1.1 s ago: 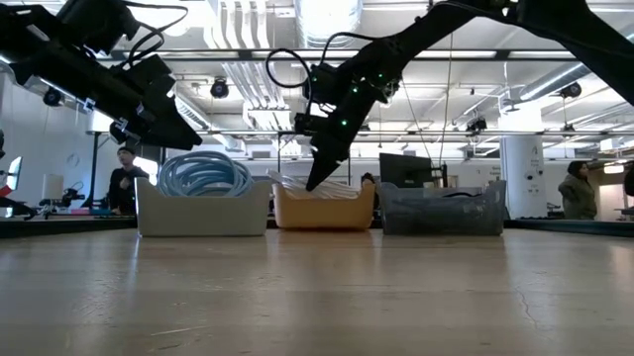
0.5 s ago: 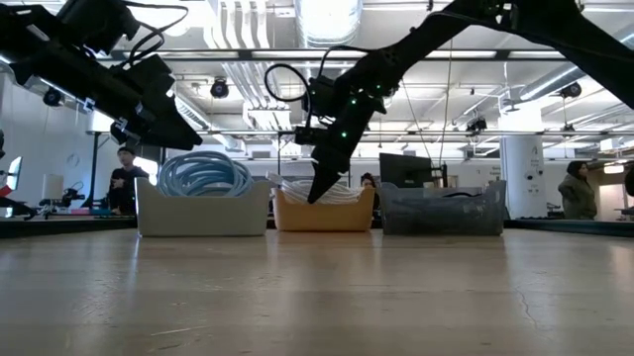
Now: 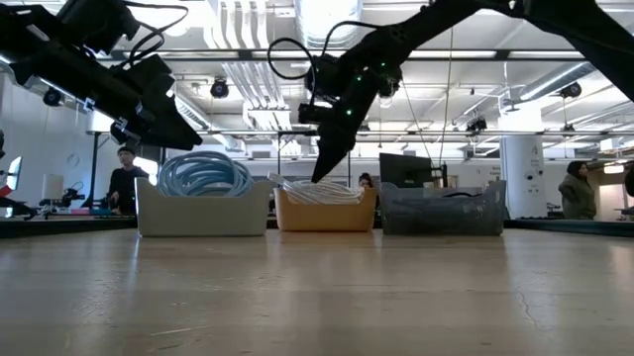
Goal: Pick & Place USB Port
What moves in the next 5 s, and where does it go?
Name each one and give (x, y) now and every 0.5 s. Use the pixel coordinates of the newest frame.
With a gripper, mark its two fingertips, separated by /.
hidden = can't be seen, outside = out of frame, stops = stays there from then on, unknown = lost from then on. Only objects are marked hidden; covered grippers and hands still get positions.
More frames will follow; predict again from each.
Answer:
robot's left gripper: (188, 144)/(197, 139) (189, 144)/(198, 139) (189, 144)/(198, 139) (188, 144)/(198, 139) (187, 141)/(197, 136) (189, 93)/(189, 93) (182, 94)/(182, 94) (175, 85)/(175, 84) (169, 89)/(169, 88) (169, 96)/(169, 95) (169, 96)/(169, 96)
robot's right gripper: (315, 181)/(315, 181) (315, 196)/(316, 195) (318, 213)/(318, 213) (328, 189)/(328, 190) (340, 167)/(341, 168) (412, 87)/(409, 92) (458, 63)/(455, 69) (484, 90)/(480, 94) (493, 103)/(489, 108) (483, 111)/(482, 115) (483, 113)/(481, 117)

